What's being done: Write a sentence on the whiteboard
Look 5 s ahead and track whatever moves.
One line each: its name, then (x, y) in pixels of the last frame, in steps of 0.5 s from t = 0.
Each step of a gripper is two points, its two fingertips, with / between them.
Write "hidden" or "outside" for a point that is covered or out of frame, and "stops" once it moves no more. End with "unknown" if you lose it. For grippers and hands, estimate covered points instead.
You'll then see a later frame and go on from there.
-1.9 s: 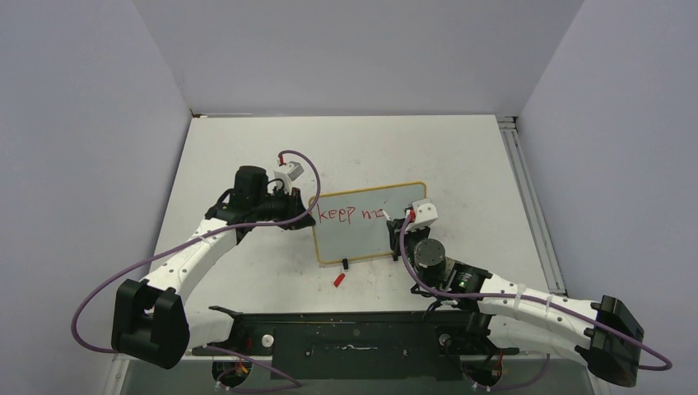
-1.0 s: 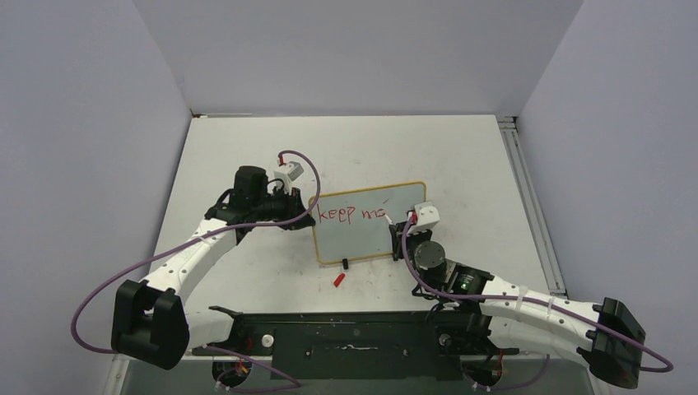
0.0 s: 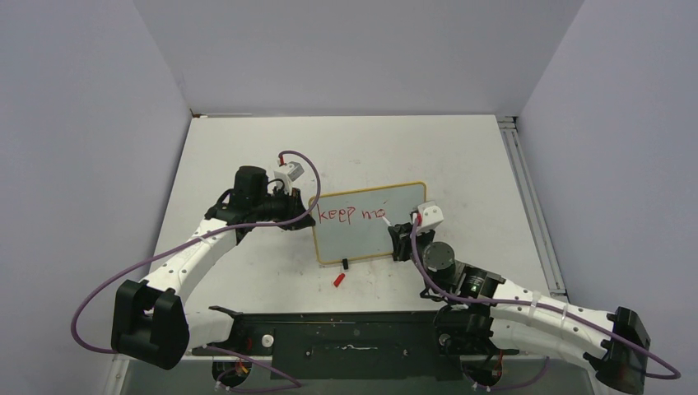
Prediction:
white marker with red ink: (392, 228) (393, 225) (394, 221) (396, 220) (396, 221) (397, 225) (398, 225) (398, 221) stops
robot's right gripper: (390, 227)/(396, 225) (397, 222)/(403, 220) (395, 219)/(400, 217) (394, 219)/(400, 217) (395, 219)/(401, 218) (396, 225)/(402, 223) (398, 224)/(404, 223) (397, 220)/(403, 218) stops

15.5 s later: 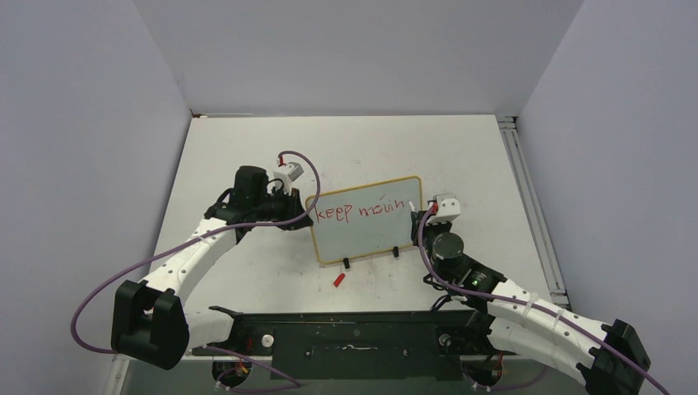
white marker with red ink: (414, 213) (412, 214) (413, 216) (415, 215) (416, 215) (416, 219) (411, 225) (415, 220) (410, 221) (388, 235) (359, 252)
robot's right gripper: (414, 212)/(420, 211) (412, 213)/(418, 212) (413, 215)/(419, 214) (415, 214)/(421, 213) (415, 214)/(421, 213) (416, 217)/(422, 217) (410, 223)/(416, 222) (412, 219)/(418, 219) (411, 220)/(417, 219) (389, 231)/(395, 229) (355, 252)/(360, 249)

